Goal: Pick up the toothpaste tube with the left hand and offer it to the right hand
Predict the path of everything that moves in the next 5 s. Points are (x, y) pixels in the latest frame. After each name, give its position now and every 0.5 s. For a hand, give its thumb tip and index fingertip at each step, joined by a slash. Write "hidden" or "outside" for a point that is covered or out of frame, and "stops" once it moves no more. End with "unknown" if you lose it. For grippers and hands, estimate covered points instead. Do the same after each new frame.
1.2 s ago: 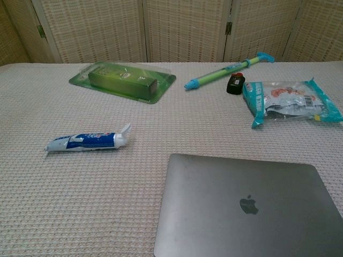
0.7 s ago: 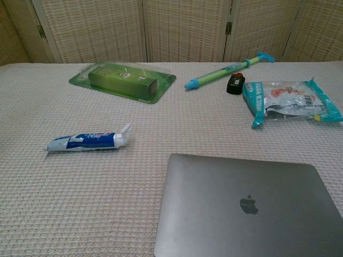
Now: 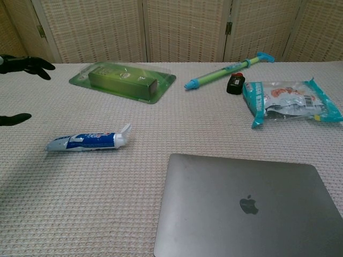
blue and white toothpaste tube: (88, 141) (88, 141) (87, 141) (87, 141) (88, 142) (87, 142) (87, 138) (91, 121) (103, 105) (111, 101) (117, 99)
left robot hand: (31, 116)/(55, 68) (68, 139)/(94, 93) (78, 146)/(103, 104) (75, 146)/(96, 113) (77, 147)/(92, 127) (80, 147)/(90, 132) (83, 144)/(87, 132) (87, 129)/(90, 115) (100, 114)/(103, 97) (108, 109)/(110, 91) (114, 108)/(116, 90)
right robot hand: outside outside outside outside outside outside outside outside (318, 62)/(282, 37) (225, 63)/(193, 41) (188, 74)/(159, 54)

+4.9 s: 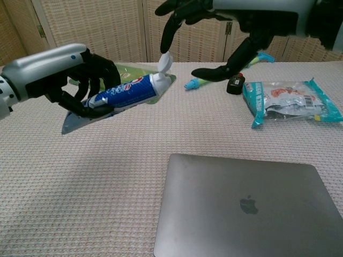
blue and white toothpaste tube: (117, 99) (116, 98) (117, 94) (124, 88) (133, 81) (137, 71) (135, 63) (135, 58) (132, 60) (116, 92) (84, 124)
left robot hand: (114, 108)/(116, 89) (112, 108)/(114, 89) (111, 105)/(113, 86) (119, 100)/(119, 80) (131, 96)/(129, 74) (136, 88)/(132, 65) (135, 81)/(130, 58) (136, 78)/(130, 56) (131, 79)/(126, 57) (115, 102)/(113, 83) (84, 131)/(85, 116)
right robot hand: (192, 73)/(163, 52) (192, 79)/(165, 60) (197, 81)/(171, 62) (187, 71)/(161, 45) (172, 55)/(144, 18) (152, 48)/(132, 10) (140, 46)/(128, 6) (125, 33)/(135, 9) (134, 6)/(141, 0) outside (264, 27)/(260, 8)

